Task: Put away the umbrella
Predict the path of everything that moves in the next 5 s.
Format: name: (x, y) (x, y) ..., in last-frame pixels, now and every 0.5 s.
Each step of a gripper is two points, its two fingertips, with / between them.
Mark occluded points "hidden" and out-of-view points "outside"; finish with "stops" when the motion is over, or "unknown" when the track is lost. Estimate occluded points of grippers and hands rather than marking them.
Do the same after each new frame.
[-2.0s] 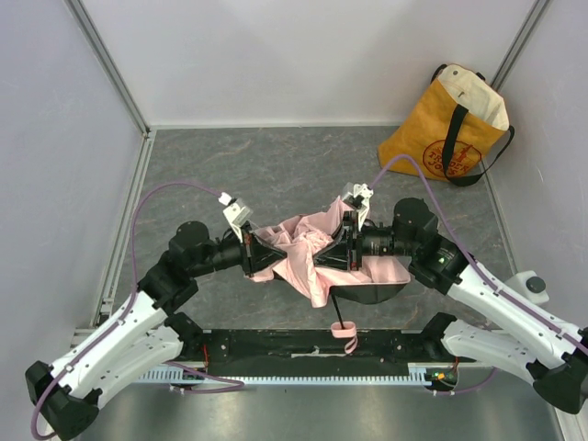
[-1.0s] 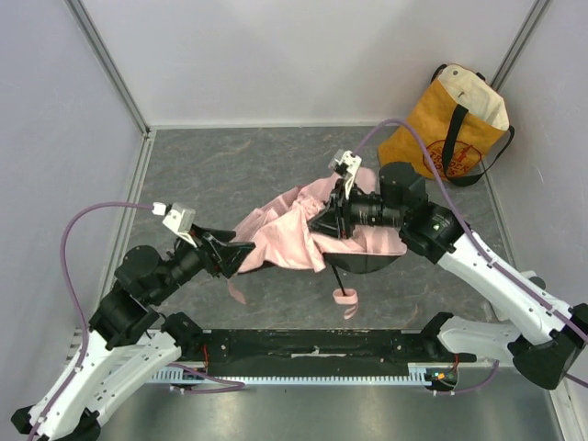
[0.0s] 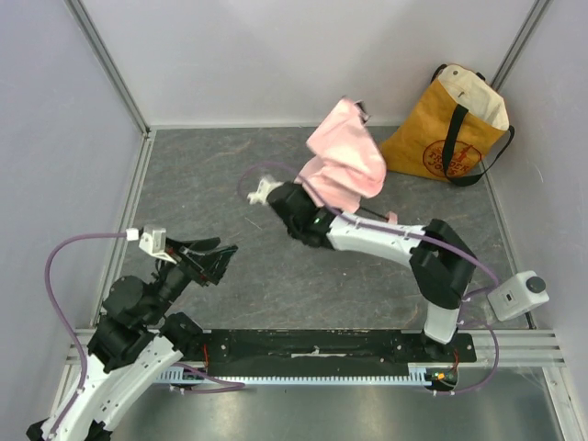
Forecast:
pink folding umbrella: (342, 170) (330, 201) (317, 233) (304, 243) (303, 243) (310, 237) (312, 234) (312, 234) (314, 234) stops
robot's left gripper: (219, 238)/(235, 244) (211, 249)/(225, 252) (223, 263)/(233, 258) (259, 278)/(268, 271) (265, 274)/(273, 272) (262, 268)/(278, 262) (270, 257)/(281, 245) (273, 260)/(284, 249) (280, 254)/(289, 250) (283, 252)/(285, 251) (285, 244)/(287, 244)
robot's right gripper: (319, 185)/(321, 181) (297, 247)/(297, 242) (297, 272)/(297, 267) (285, 280)/(285, 276) (285, 281)/(284, 278) (289, 272)/(289, 269) (292, 265)/(292, 263) (292, 265)/(292, 262) (293, 264)/(294, 262) (294, 264)/(295, 260) (296, 260)/(308, 241)

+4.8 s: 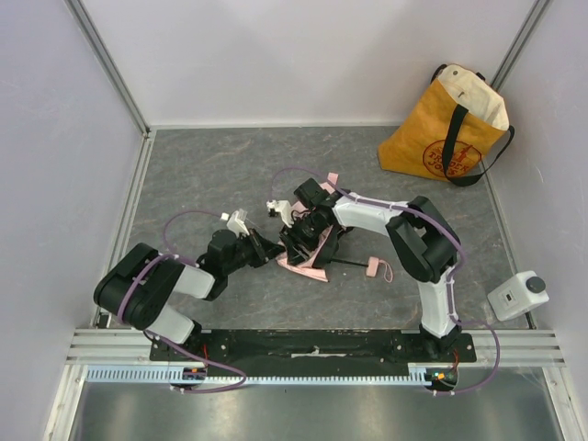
robot's right gripper: (293, 266)/(298, 254) (290, 244)/(308, 224) (321, 250)/(329, 245) (353, 242)/(362, 240) (328, 224)/(352, 229) (353, 245)/(366, 248) (345, 245)/(371, 247) (350, 242)/(365, 243) (365, 249)/(368, 249) (366, 242)/(366, 242) (370, 247)/(395, 248)

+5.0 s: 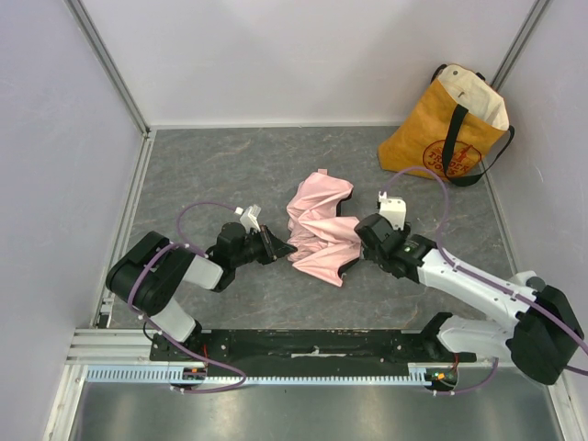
pink folding umbrella: (323, 229) (323, 229) (323, 229) (324, 229) (326, 225) (326, 222) (315, 228) (307, 232) stops
robot's left gripper: (293, 250)/(294, 250) (293, 250)/(294, 250) (293, 250)/(295, 250) (294, 251)/(296, 250) (295, 250)/(296, 249) (294, 251)/(296, 250) (285, 248)/(287, 246) (251, 251)/(269, 242) (256, 263)/(274, 256) (266, 253)/(274, 243) (270, 252)/(276, 245)
robot's right gripper: (370, 247)/(395, 248) (336, 257)/(366, 257) (369, 256)/(396, 261) (332, 252)/(363, 238) (309, 279)/(321, 250) (313, 256)/(323, 232) (302, 256)/(306, 243) (285, 259)/(288, 251) (280, 258)/(282, 254) stops

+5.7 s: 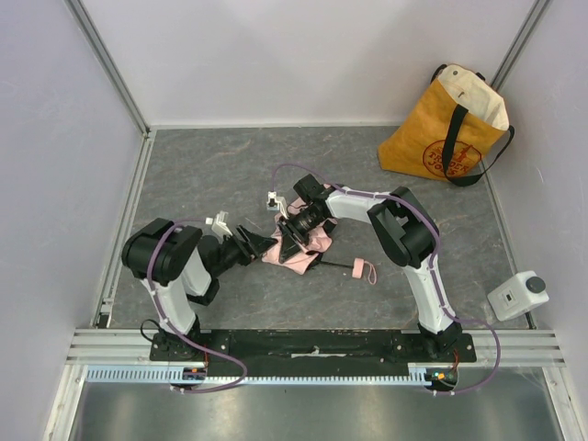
pink folding umbrella: (305, 238) (306, 240) (311, 242) (311, 240) (311, 238) (311, 238) (302, 235) (294, 232) (293, 235) (292, 238) (292, 239)
robot's left gripper: (268, 248)/(277, 242) (275, 252)/(279, 250) (278, 253)/(283, 250) (278, 254)/(283, 250) (277, 253)/(283, 250) (277, 253)/(283, 250) (270, 244)/(275, 241) (242, 253)/(264, 243) (252, 258)/(271, 249) (254, 269)/(267, 255) (266, 273)/(272, 252)
robot's right gripper: (284, 264)/(285, 261) (286, 267)/(287, 264) (289, 267)/(297, 256) (294, 270)/(306, 249) (292, 274)/(298, 250) (300, 267)/(304, 253) (292, 261)/(295, 252) (277, 257)/(281, 249) (281, 257)/(281, 257) (282, 259)/(282, 259) (283, 262)/(283, 261)

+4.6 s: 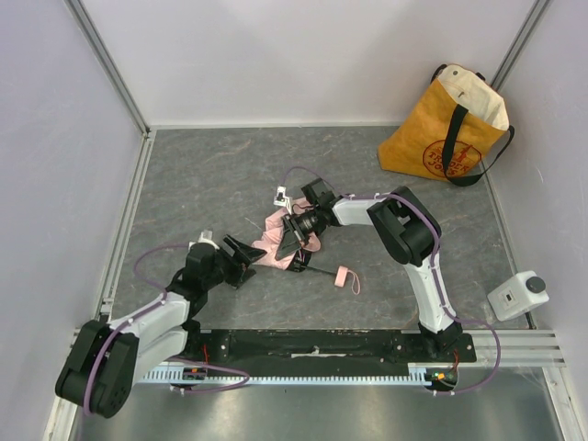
pink folding umbrella: (291, 239) (292, 240) (293, 241) (304, 244) (308, 242) (302, 243) (295, 244) (286, 242) stops
robot's left gripper: (255, 271)/(265, 252) (264, 270)/(267, 250) (266, 256)/(267, 254) (267, 256)/(267, 256) (265, 265)/(265, 265) (261, 268)/(261, 268) (247, 268)/(255, 251) (245, 262)/(257, 244) (258, 279)/(267, 257) (255, 284)/(265, 257) (263, 268)/(267, 249)
robot's right gripper: (282, 261)/(282, 261) (283, 262)/(283, 262) (286, 258)/(286, 258) (278, 268)/(288, 255) (274, 270)/(291, 247) (270, 273)/(286, 251) (272, 262)/(276, 255) (272, 260)/(274, 258) (277, 265)/(278, 264) (278, 262)/(279, 263) (275, 259)/(276, 260)

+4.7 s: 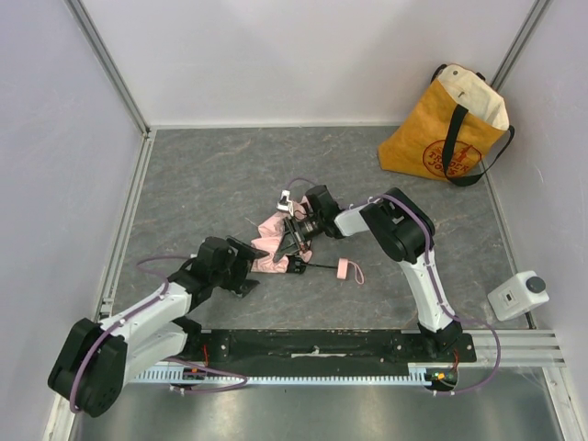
pink folding umbrella: (285, 243) (286, 243) (287, 242) (289, 245) (291, 248) (295, 250) (298, 249) (290, 237) (282, 233) (284, 242) (287, 243)
robot's left gripper: (257, 281)/(266, 254) (262, 262)/(266, 247) (263, 252)/(265, 247) (264, 263)/(266, 259) (265, 265)/(266, 263) (265, 272)/(266, 269) (265, 270)/(265, 267) (253, 270)/(261, 247) (250, 267)/(262, 249) (255, 266)/(266, 246) (263, 267)/(269, 248)
robot's right gripper: (277, 262)/(278, 262) (275, 258)/(276, 259) (275, 254)/(278, 255) (286, 251)/(303, 238) (275, 271)/(287, 241) (279, 285)/(291, 259) (278, 271)/(286, 259) (276, 261)/(283, 250) (274, 259)/(275, 253) (281, 267)/(282, 267) (278, 263)/(280, 265)

